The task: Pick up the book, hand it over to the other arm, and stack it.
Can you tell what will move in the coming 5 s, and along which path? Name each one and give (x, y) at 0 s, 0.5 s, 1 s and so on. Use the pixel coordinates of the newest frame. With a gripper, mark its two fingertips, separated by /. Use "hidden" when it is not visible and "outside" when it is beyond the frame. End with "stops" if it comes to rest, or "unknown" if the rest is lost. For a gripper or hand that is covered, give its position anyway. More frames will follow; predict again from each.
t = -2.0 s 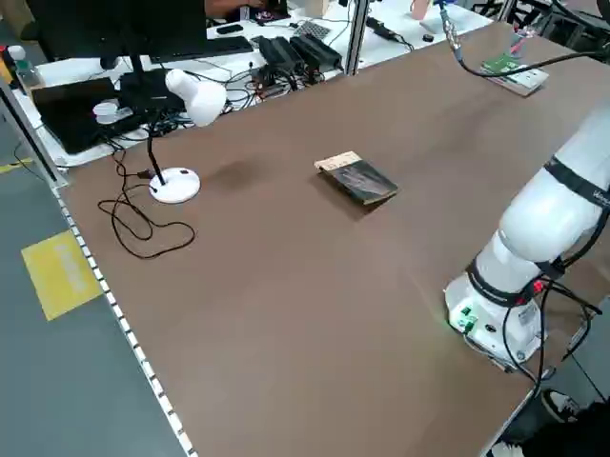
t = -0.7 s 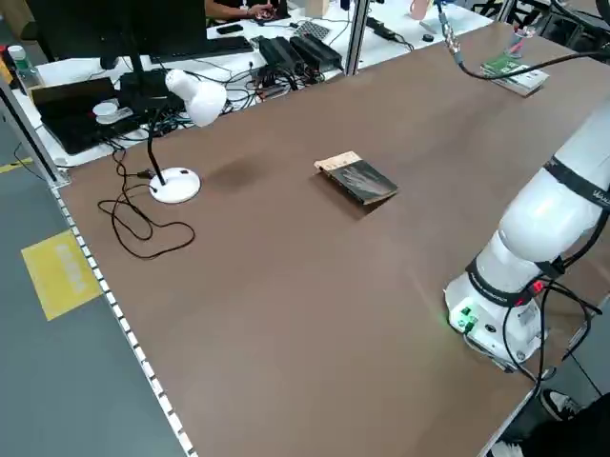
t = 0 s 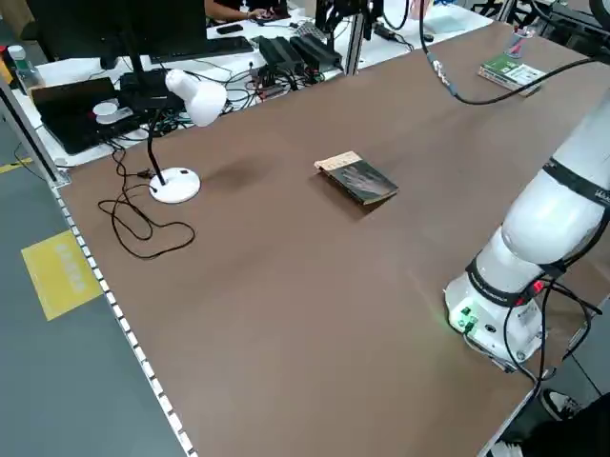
left gripper: (330, 47)/(368, 39) (321, 83)/(357, 72) (316, 114)/(349, 99) (312, 144)/(343, 124) (314, 164)/(342, 143) (318, 178)/(345, 156) (322, 187)/(347, 164) (324, 191)/(348, 167) (327, 194)/(350, 170) stops

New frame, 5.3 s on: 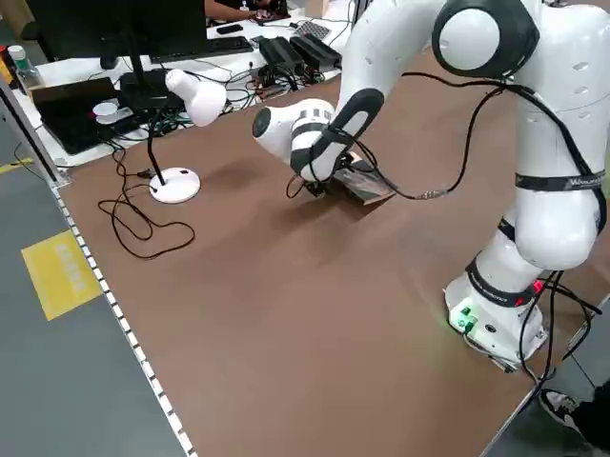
dark paperback book: (356, 177) (356, 177) (356, 177) (356, 177) (356, 177) (356, 177) (357, 177) (357, 178) (357, 178) (357, 178) (361, 157)
left gripper: (333, 194)/(352, 170) (335, 194)/(353, 170) (337, 193)/(355, 170) (338, 192)/(355, 171) (339, 190)/(354, 174) (341, 189)/(354, 176) (342, 187)/(353, 177) (344, 186)/(352, 179) (345, 185)/(351, 180) (345, 185)/(351, 180) (347, 162)/(352, 157)

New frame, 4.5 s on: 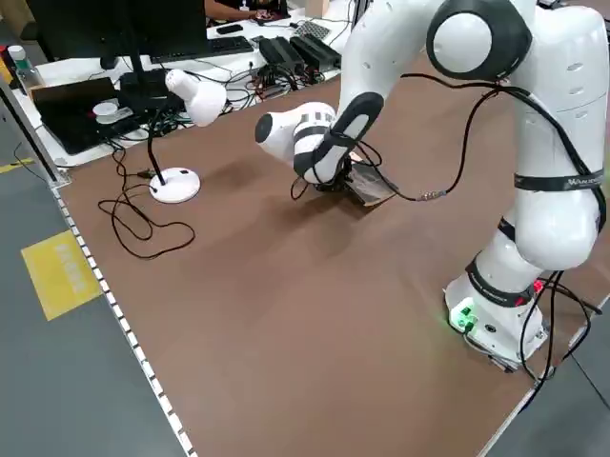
dark paperback book: (357, 178) (361, 157) (365, 137) (371, 111) (389, 68) hidden hidden hidden hidden hidden hidden
left gripper: (345, 185)/(351, 180) (347, 162)/(352, 157) (349, 140)/(354, 135) (354, 113)/(359, 108) (370, 66)/(374, 62) outside outside outside outside outside outside

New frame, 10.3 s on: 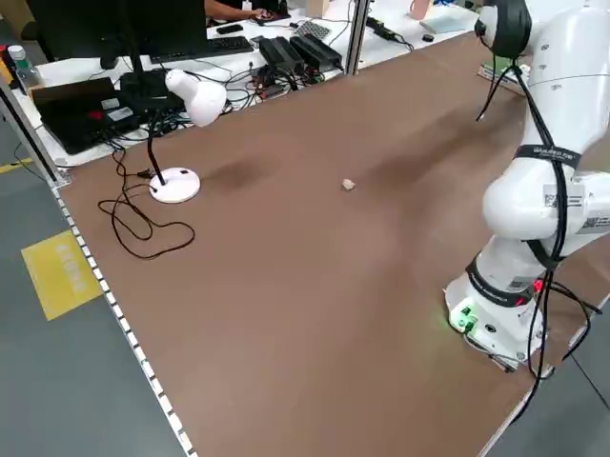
left gripper: outside outside outside outside (423, 37)/(451, 27) (381, 43)/(411, 39) (354, 47)/(385, 46) (350, 49)/(380, 46) (346, 50)/(376, 46) (342, 51)/(371, 46) (340, 51)/(369, 46)

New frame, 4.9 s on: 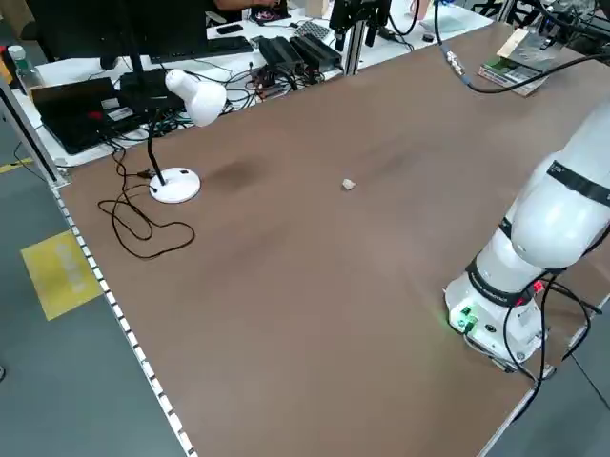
dark paperback book: (530, 51) (527, 54) (524, 55) (522, 56) (520, 57) stops
left gripper: (339, 50)/(369, 46) (342, 51)/(372, 46) (341, 51)/(372, 46) (340, 50)/(371, 44) (345, 42)/(376, 36) (350, 33)/(382, 27) (353, 27)/(386, 21) (353, 25)/(385, 20) (352, 24)/(384, 19) stops
right gripper: (542, 48)/(545, 52) (538, 51)/(541, 56) (536, 53)/(538, 57) (533, 54)/(536, 59) (532, 56)/(535, 60) (530, 57)/(533, 62) stops

